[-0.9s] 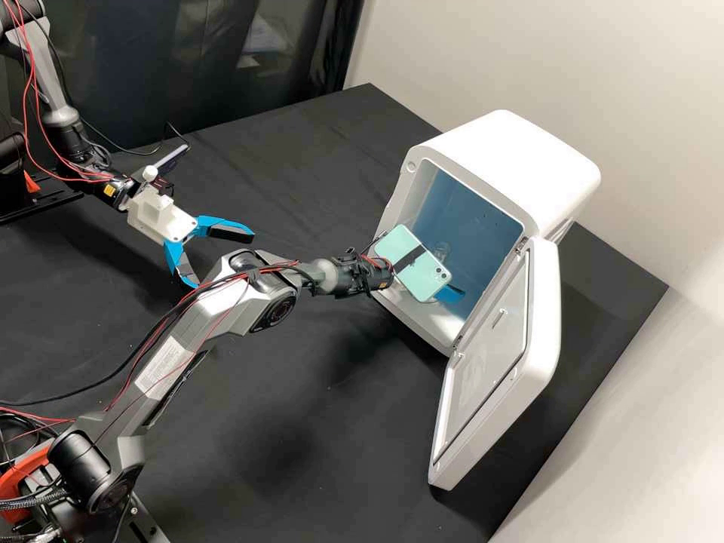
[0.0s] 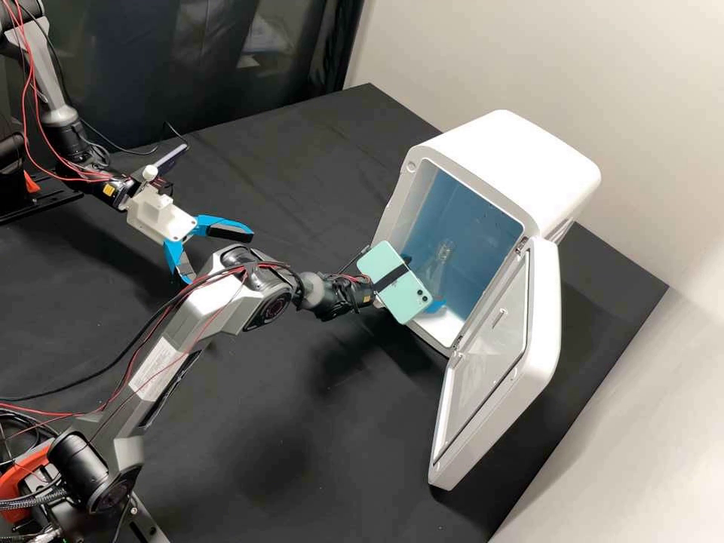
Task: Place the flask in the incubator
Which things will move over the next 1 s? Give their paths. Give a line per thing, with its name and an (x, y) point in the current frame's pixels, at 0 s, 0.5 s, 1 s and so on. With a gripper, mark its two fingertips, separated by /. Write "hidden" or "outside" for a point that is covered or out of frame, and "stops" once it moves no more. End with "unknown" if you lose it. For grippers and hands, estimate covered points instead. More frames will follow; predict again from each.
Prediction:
robot's right gripper: (440, 310)/(401, 259) (457, 322)/(416, 271) (463, 327)/(423, 275)

